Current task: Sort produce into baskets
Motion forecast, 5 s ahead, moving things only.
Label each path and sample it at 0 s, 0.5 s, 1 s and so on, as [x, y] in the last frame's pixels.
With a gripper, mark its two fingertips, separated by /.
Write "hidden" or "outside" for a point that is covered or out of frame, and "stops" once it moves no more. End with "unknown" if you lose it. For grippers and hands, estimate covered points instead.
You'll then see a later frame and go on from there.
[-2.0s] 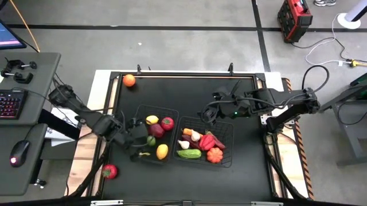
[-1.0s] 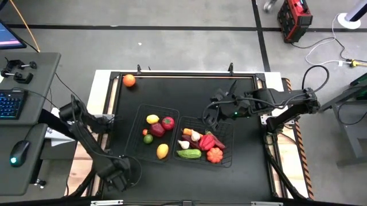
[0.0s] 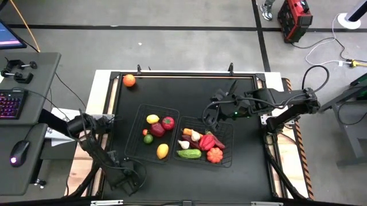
red apple with green leaves: hidden [107, 177] [124, 164] [142, 150] [152, 145] [147, 151] stops
left gripper: [105, 176]/[116, 171] [103, 182]/[114, 176] [121, 169]/[130, 161] [139, 156]/[147, 146] [150, 150]/[158, 138] [147, 144]/[158, 131] [155, 117]/[160, 106] [157, 97]/[161, 86] [128, 79]/[144, 75] [120, 77]/[138, 75] [121, 79]/[138, 78]
right gripper: [200, 118]/[202, 121] [200, 118]/[202, 121] [200, 118]/[202, 121] [200, 118]/[202, 121] [199, 117]/[202, 121] [198, 114]/[200, 118] [197, 105]/[200, 109] [198, 88]/[201, 91] [198, 79]/[200, 82] [197, 79]/[198, 82] [195, 80]/[197, 83]

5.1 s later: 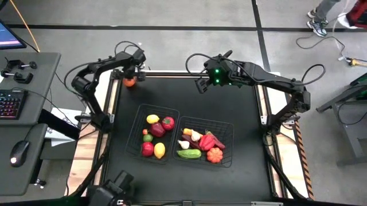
orange: [129, 81] [131, 80] [132, 81] [137, 76] [167, 89] [163, 103] [158, 117] [154, 130] [155, 140] stops
left gripper: [121, 80]/[138, 78] [125, 80]/[139, 78] [126, 81]/[140, 80] [131, 76]/[145, 76] [167, 96]/[173, 85] [162, 110]/[168, 99] [156, 123]/[163, 112] [151, 134]/[160, 123] [149, 137]/[161, 122] [147, 101]/[153, 91] [138, 107]/[143, 100]
right gripper: [195, 80]/[197, 84] [194, 82]/[196, 85] [193, 85]/[195, 89] [195, 88]/[197, 92] [210, 76]/[212, 80] [212, 79]/[213, 82] [214, 81]/[215, 84] [215, 83]/[217, 86] [216, 85]/[217, 88] [217, 80]/[218, 83] [220, 90]/[221, 93]

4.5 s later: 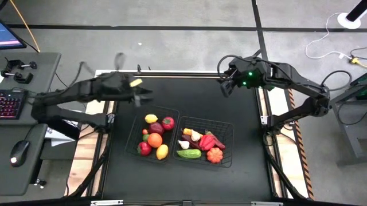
left gripper: [147, 101]/[153, 91] [138, 107]/[143, 100] [132, 112]/[135, 106] [132, 110]/[135, 106] [134, 110]/[137, 106] [136, 111]/[139, 107] [139, 111]/[140, 109] [141, 112]/[142, 110] stops
right gripper: [217, 80]/[218, 83] [220, 90]/[221, 93] [223, 100]/[225, 103] [229, 110]/[229, 113] [227, 116]/[228, 118] [227, 120]/[228, 122] [227, 123]/[228, 126] [227, 127]/[228, 129] [227, 127]/[227, 129] [229, 125]/[229, 128] [231, 124]/[232, 126]

